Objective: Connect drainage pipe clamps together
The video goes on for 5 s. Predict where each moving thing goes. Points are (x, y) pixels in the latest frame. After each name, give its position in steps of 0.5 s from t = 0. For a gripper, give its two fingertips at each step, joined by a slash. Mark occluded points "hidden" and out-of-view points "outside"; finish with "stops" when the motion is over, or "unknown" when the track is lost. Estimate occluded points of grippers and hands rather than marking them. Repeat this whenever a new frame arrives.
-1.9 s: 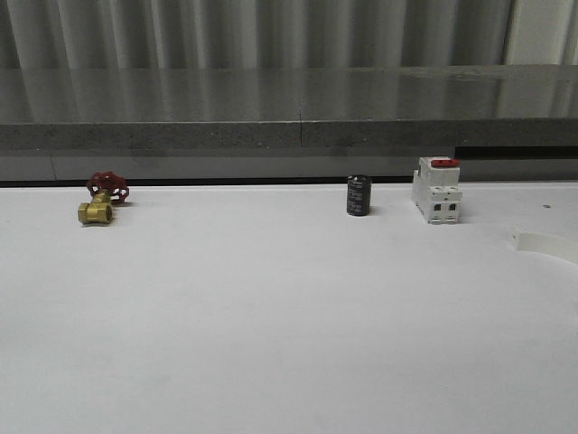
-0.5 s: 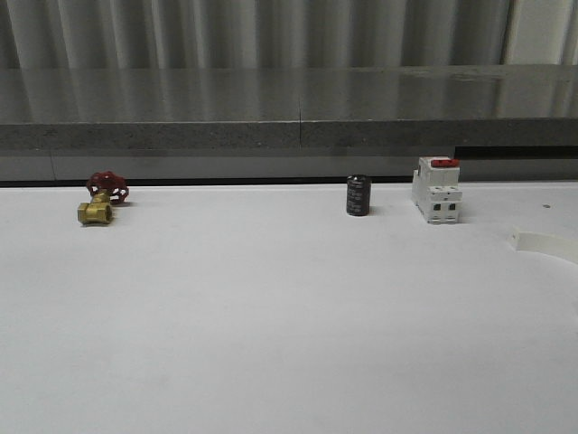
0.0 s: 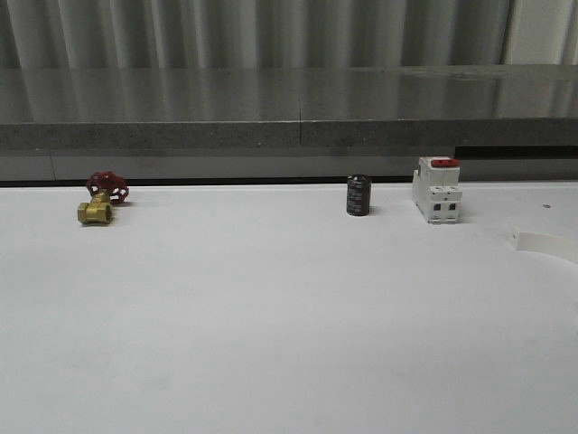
white half-ring pipe clamp: hidden hidden hidden hidden hidden hidden hidden hidden (122, 193) (220, 238) (225, 259)
robot's left gripper: outside outside outside outside outside outside outside outside (98, 213)/(114, 213) (196, 263)/(211, 263) (198, 285)/(215, 284)

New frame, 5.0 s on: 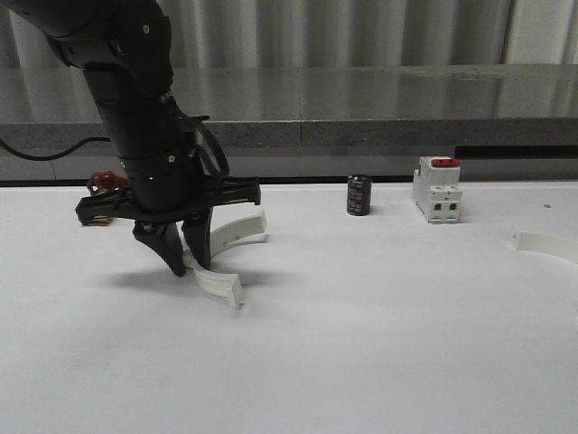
robot's left gripper: (198, 285)/(215, 284) (179, 278)/(249, 276) (167, 171)/(235, 173) outside/(34, 55) outside stops
robot's right gripper: outside outside outside outside outside outside outside outside outside outside (576, 212)/outside

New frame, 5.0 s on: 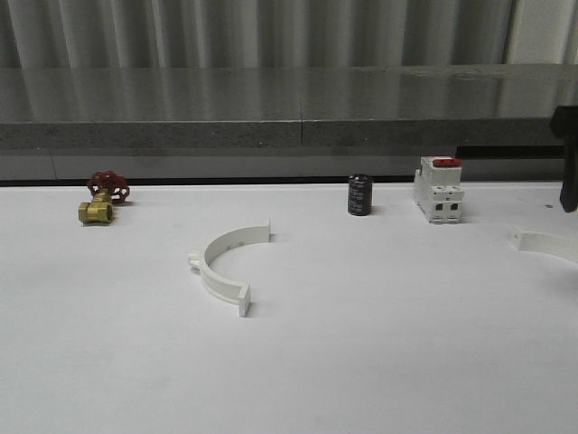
white half-ring pipe clamp: (567, 268) (567, 268) (566, 268) (559, 269) (529, 257) (446, 234) (350, 228) (305, 254) (301, 262) (294, 265) (287, 266)
robot's right gripper: (576, 212)/outside (561, 267)/outside (568, 270)/outside outside outside (456, 232)/(478, 234) (368, 234)/(388, 236) (328, 250)/(348, 253) (324, 252)/(344, 255) (315, 266)/(335, 269) (313, 264)/(333, 267)

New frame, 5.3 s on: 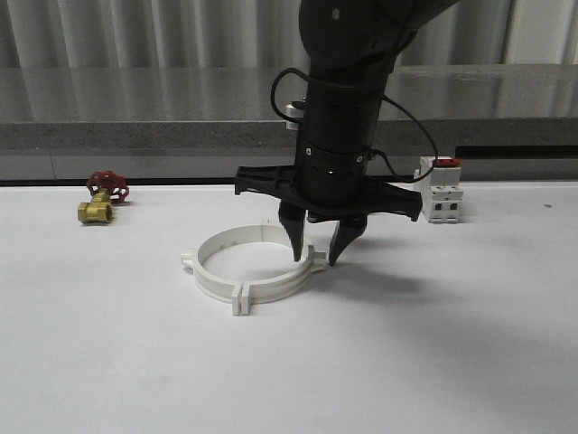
robot's right gripper: (302, 257)/(331, 263) (295, 254)/(342, 261) (342, 152)/(399, 155) (570, 90)/outside outside outside stops

